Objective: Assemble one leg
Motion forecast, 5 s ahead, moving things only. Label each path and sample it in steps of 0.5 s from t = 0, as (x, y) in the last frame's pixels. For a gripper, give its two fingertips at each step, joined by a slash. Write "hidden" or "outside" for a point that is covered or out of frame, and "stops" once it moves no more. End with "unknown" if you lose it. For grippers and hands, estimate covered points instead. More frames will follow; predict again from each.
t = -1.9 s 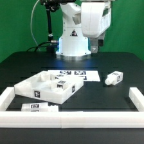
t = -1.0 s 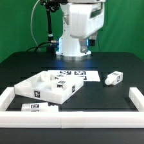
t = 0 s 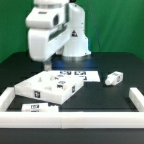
white square tabletop: (49, 87) (49, 87) (49, 87) (49, 87) (49, 87) (51, 86) (59, 84) (78, 84) (87, 86) (92, 90) (101, 95)
white table leg: (58, 84) (58, 84) (58, 84) (58, 84) (58, 84) (60, 84) (56, 81) (72, 81) (83, 84) (87, 89) (95, 96)
white table leg: (61, 79) (61, 79) (61, 79) (61, 79) (61, 79) (63, 79) (69, 78) (88, 80) (97, 82) (102, 88) (111, 95)
gripper: (51, 68)/(59, 60) (38, 86)/(47, 75) (32, 90)/(42, 79) (32, 91)/(42, 80) (29, 98)/(40, 88) (32, 96)/(38, 90) (34, 90)/(36, 89) (61, 87)/(62, 87) (59, 89)/(61, 88) (65, 94)/(67, 94) (69, 97)/(71, 96)

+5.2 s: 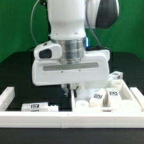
white square tabletop: (105, 97) (108, 99) (109, 101) stops
white table leg: (115, 78) (115, 78) (115, 78) (115, 78) (115, 78) (115, 78) (114, 78) (114, 78) (114, 78) (114, 77) (112, 77)
white table leg: (98, 99) (102, 102) (104, 103) stops
white table leg: (114, 98) (117, 100) (119, 101) stops
gripper: (70, 97)/(72, 97) (76, 101)/(78, 101) (70, 96)/(87, 96) (80, 75)/(102, 76) (84, 73)/(105, 76) (98, 74)/(116, 78) (98, 75)/(116, 79) (107, 77)/(125, 81) (112, 78)/(120, 80) (110, 76)/(116, 79) (110, 77)/(116, 80)

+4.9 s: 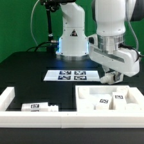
white table leg: (112, 78) (109, 75) (109, 75) (108, 75) (109, 73) (111, 72) (113, 73) (112, 73) (112, 75) (112, 76) (111, 76)
gripper: (110, 77)/(116, 80) (107, 73)/(111, 77) (108, 74)/(111, 77) (106, 73)/(104, 77) (108, 73)/(107, 77) (112, 70)/(108, 74) (114, 70)/(110, 74) (113, 70)/(109, 75) (114, 72)/(110, 76) (113, 73)/(109, 78) (118, 67)/(110, 77)

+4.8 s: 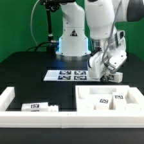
gripper: (114, 72)/(108, 79) (122, 58)/(115, 67) (122, 58)/(117, 67) (123, 57)/(121, 66) (121, 58)/(122, 67) (120, 58)/(127, 66) (116, 60)/(132, 64) (115, 62)/(134, 62) (117, 68)/(132, 63) (117, 69)/(130, 64) (120, 70)/(130, 65)

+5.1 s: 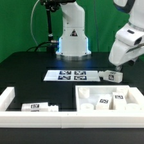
white table leg: (111, 76) (111, 76) (111, 76) (111, 76) (112, 73) (112, 63) (115, 59) (118, 57) (115, 60) (118, 63) (120, 65)
gripper: (120, 70)/(130, 65) (116, 74)/(126, 69) (114, 75)/(125, 70) (111, 79)/(122, 73) (113, 77)/(118, 75) (113, 55)/(119, 53) (113, 57)/(119, 55) (117, 54)/(124, 52) (111, 55)/(119, 53) (117, 56)/(126, 56) (109, 58)/(119, 58)

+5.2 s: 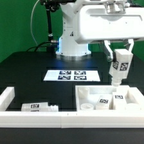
white table leg: (121, 66) (136, 68) (131, 71) (133, 78) (135, 88) (135, 88) (134, 90) (133, 92) (132, 94) stops
white table leg: (104, 103) (104, 103) (104, 103) (104, 103) (104, 103) (104, 103) (103, 103) (102, 102) stops
white table leg: (119, 101) (119, 101) (119, 101) (119, 101) (119, 101) (119, 101) (118, 101) (117, 101) stops
gripper: (113, 60)/(123, 59) (132, 63)/(142, 61) (120, 66)/(131, 65) (129, 75)/(139, 73) (129, 81)/(139, 80) (129, 82)/(140, 80) (129, 85)/(140, 83) (127, 88)/(137, 87) (122, 88)/(140, 86) (115, 86)/(141, 83) (118, 85)/outside

